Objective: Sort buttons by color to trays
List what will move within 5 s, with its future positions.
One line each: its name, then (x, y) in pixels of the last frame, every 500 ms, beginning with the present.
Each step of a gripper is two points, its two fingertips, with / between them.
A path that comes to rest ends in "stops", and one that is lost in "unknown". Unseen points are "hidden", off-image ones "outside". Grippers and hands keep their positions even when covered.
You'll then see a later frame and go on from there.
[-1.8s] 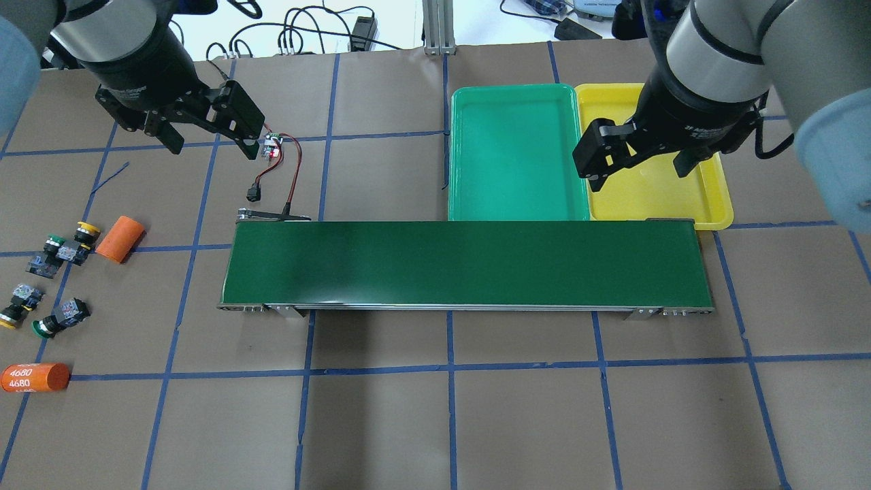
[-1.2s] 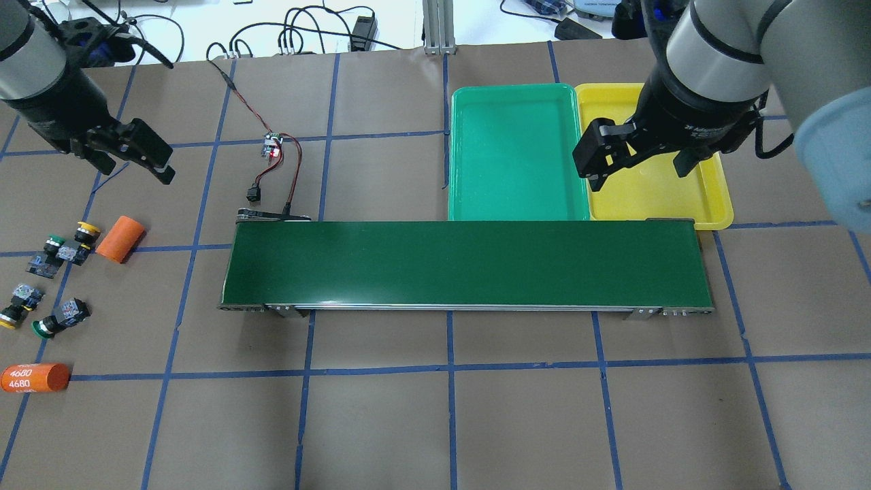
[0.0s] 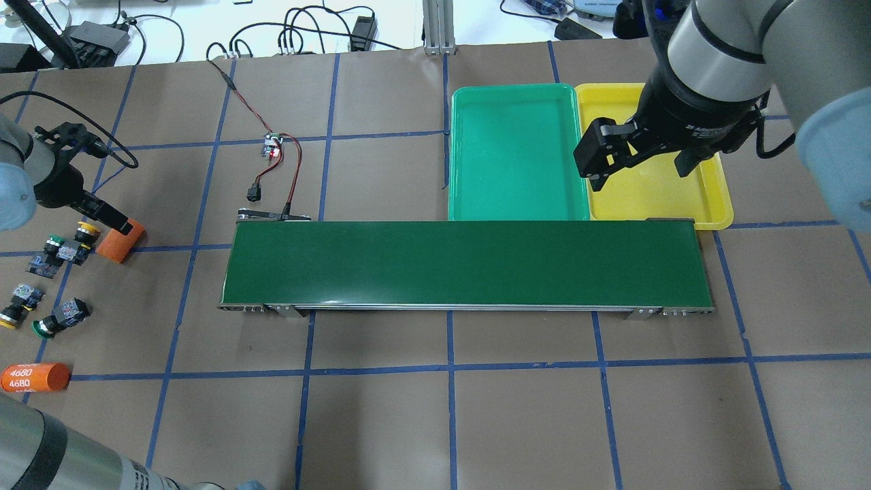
plain orange cylinder: (120, 238) (120, 238) (118, 236) (128, 227) (183, 224) (239, 246) (272, 258) (281, 262) (284, 256) (289, 252) (305, 262)
robot's left gripper: (87, 214)/(123, 231) (95, 225)/(128, 243) (104, 239)/(130, 251) (113, 231)/(131, 241) (180, 219)/(197, 235) (233, 242)/(247, 263) (267, 255)/(280, 277) (267, 253)/(285, 282) (233, 223)/(262, 262) (127, 209)/(169, 232) (65, 206)/(111, 216)

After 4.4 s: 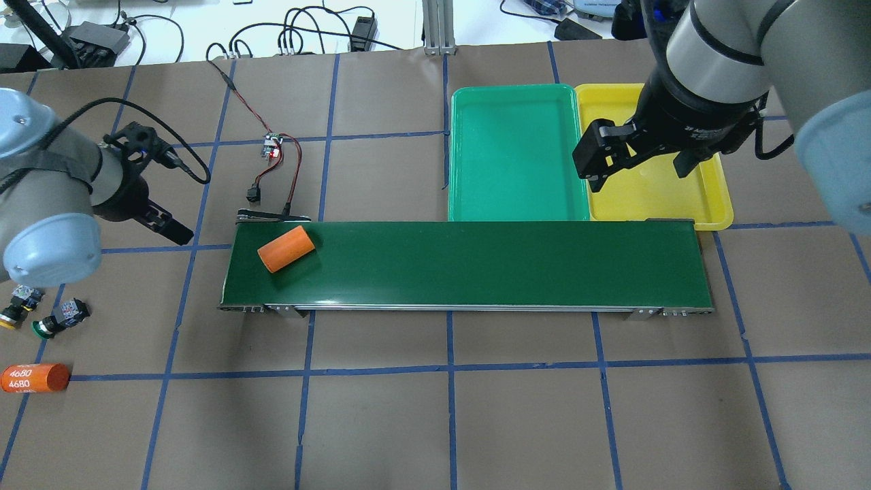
plain orange cylinder: (286, 249) (301, 260) (316, 269) (321, 262) (327, 258) (335, 260) (347, 260) (358, 260) (365, 260) (378, 260) (387, 260)
yellow push button: hidden hidden (75, 245) (74, 245) (72, 247) (69, 248) (91, 224) (161, 217) (211, 228) (266, 253) (278, 257)
robot's left gripper: (152, 213)/(192, 240) (73, 205)/(118, 217) (56, 218)/(99, 221) (57, 229)/(99, 229) (67, 240)/(94, 241) (71, 243)/(85, 243) (90, 212)/(103, 215) (169, 199)/(181, 206) (230, 223)/(245, 227) (262, 247)/(280, 248) (256, 251)/(292, 250)

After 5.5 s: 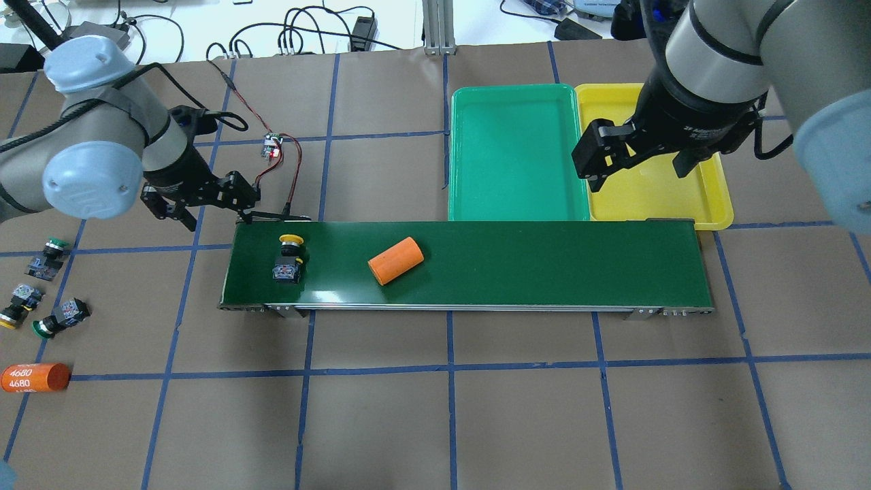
plain orange cylinder: (395, 260) (405, 260) (412, 260) (420, 260) (430, 260) (438, 260) (449, 260) (461, 260) (473, 260) (483, 260) (493, 260)
yellow push button: (288, 259) (299, 260) (306, 260) (312, 260) (324, 260) (332, 260) (343, 260) (354, 260) (364, 260) (375, 260) (385, 260)
green push button: (61, 317) (61, 317) (61, 317) (61, 317) (61, 317) (60, 318) (57, 322) (96, 275) (155, 209) (246, 220) (271, 244)
robot's left gripper: (195, 228)/(246, 222) (93, 255)/(142, 255) (31, 297)/(73, 312) (28, 307)/(67, 325) (42, 306)/(78, 325) (54, 304)/(87, 321) (62, 309)/(83, 319) (76, 267)/(92, 274) (161, 195)/(181, 198) (243, 210)/(265, 206) (268, 240)/(290, 235)

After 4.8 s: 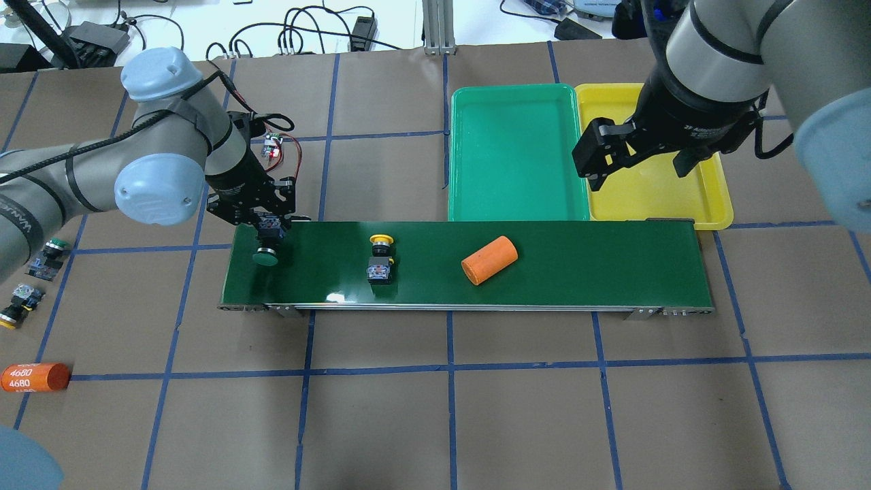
plain orange cylinder: (489, 260) (500, 260) (510, 260) (521, 260) (532, 260) (544, 260) (554, 260) (564, 260) (575, 260) (586, 260) (596, 260)
yellow push button: (381, 260) (391, 260) (401, 260) (412, 260) (422, 260) (433, 260) (442, 260) (453, 260) (463, 260) (474, 260) (485, 260)
green push button: (268, 240) (276, 250) (287, 252) (298, 252) (308, 252) (318, 252) (328, 252) (338, 252) (348, 252) (358, 252) (367, 252)
robot's left gripper: (263, 230)/(285, 225) (264, 236)/(288, 230) (178, 227)/(232, 223) (38, 287)/(91, 301) (7, 345)/(47, 363) (60, 307)/(105, 322) (42, 304)/(79, 332) (1, 350)/(12, 392) (13, 357)/(14, 404) (24, 355)/(21, 402) (33, 348)/(33, 392)
robot's right gripper: (595, 183)/(673, 171) (593, 183)/(671, 171) (594, 183)/(672, 171) (596, 183)/(674, 171) (595, 183)/(673, 171) (595, 183)/(674, 171) (596, 183)/(674, 171) (596, 183)/(674, 171) (597, 183)/(675, 170) (597, 180)/(674, 168) (576, 193)/(644, 184)

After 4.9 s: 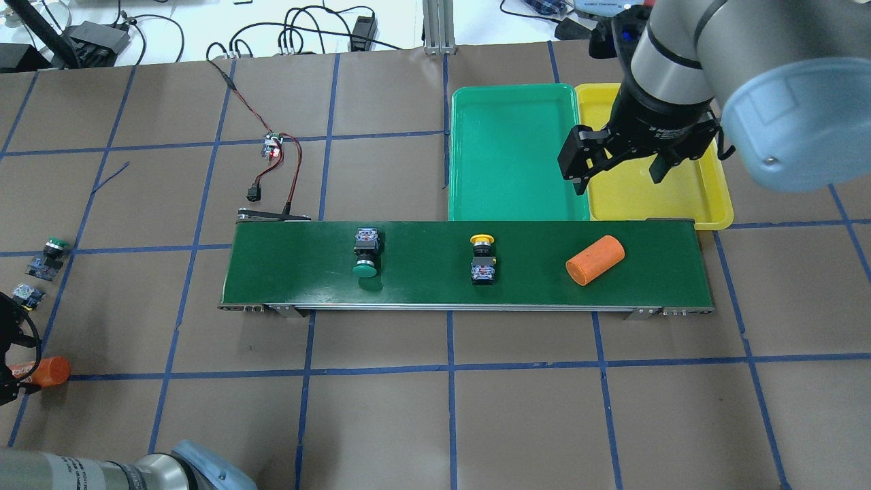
plain orange cylinder: (595, 260) (605, 260) (616, 260) (625, 259) (631, 255) (637, 252) hidden hidden hidden hidden (682, 238)
yellow push button: (483, 260) (493, 260) (504, 260) (514, 260) (524, 260) (534, 260) (545, 260) (554, 260) (570, 244) (603, 197) (633, 172)
green push button: (366, 252) (376, 252) (387, 252) (396, 252) (406, 252) (416, 252) (427, 252) (437, 252) (447, 252) (457, 252) (467, 252)
orange cylinder marked 4680: (37, 373) (42, 349) (80, 300) (174, 238) (222, 242) (266, 247) (280, 252) (293, 255) (302, 255) (312, 255) (321, 255)
robot's left gripper: (31, 349)/(31, 394) (35, 351)/(36, 376) (77, 296)/(81, 320) (172, 232)/(178, 257) (241, 226)/(248, 252) (265, 238)/(270, 264) (260, 226)/(272, 271) (221, 203)/(242, 244) (121, 187)/(154, 215) (49, 214)/(86, 231) (4, 234)/(44, 246)
robot's right gripper: (580, 189)/(649, 179) (561, 225)/(621, 218) (556, 242)/(612, 235) (553, 244)/(610, 239) (550, 243)/(607, 241) (540, 246)/(596, 245) (529, 257)/(584, 256) (530, 266)/(581, 265) (548, 268)/(572, 267) (574, 218)/(597, 218) (634, 163)/(657, 163)

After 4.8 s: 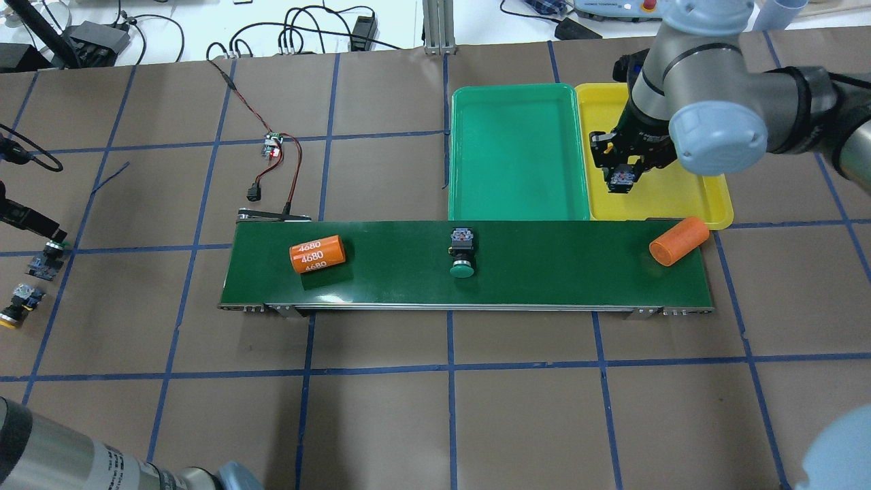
plain orange cylinder: (679, 240) (685, 236) (692, 232) (723, 255) (761, 284) (786, 283) (820, 278) (865, 270) stops
yellow push button: (622, 169) (649, 177) (677, 186) (682, 188) (683, 189) (683, 189) hidden hidden hidden hidden hidden
green push button: (463, 252) (473, 252) (483, 252) (493, 252) (504, 252) (510, 252) (520, 252) (536, 252) (545, 252) (557, 252) (569, 252)
orange cylinder marked 4680: (317, 255) (327, 255) (337, 255) (347, 255) (358, 255) (364, 255) (373, 255) (389, 255) (398, 255) (410, 255) (422, 255)
green push button: (48, 260) (48, 260) (48, 260) (55, 246) (64, 229) (106, 218) (186, 235) (275, 245) (295, 245) (305, 246) (317, 246)
robot's left gripper: (19, 225)/(58, 239) (7, 244)/(46, 255) (18, 256)/(56, 266) (32, 270)/(50, 275) (46, 248)/(60, 252) (137, 236)/(154, 237) (215, 257)/(233, 256) (265, 260)/(282, 259) (276, 257)/(300, 256) (191, 229)/(241, 225) (77, 245)/(122, 248)
robot's right gripper: (609, 176)/(632, 177) (661, 161)/(685, 160) (661, 163)/(709, 162) (656, 170)/(710, 168) (645, 186)/(700, 185) (622, 219)/(677, 218) (596, 225)/(652, 229) (570, 234)/(627, 239) (567, 236)/(622, 241) (563, 232)/(618, 236) (561, 233)/(615, 237)

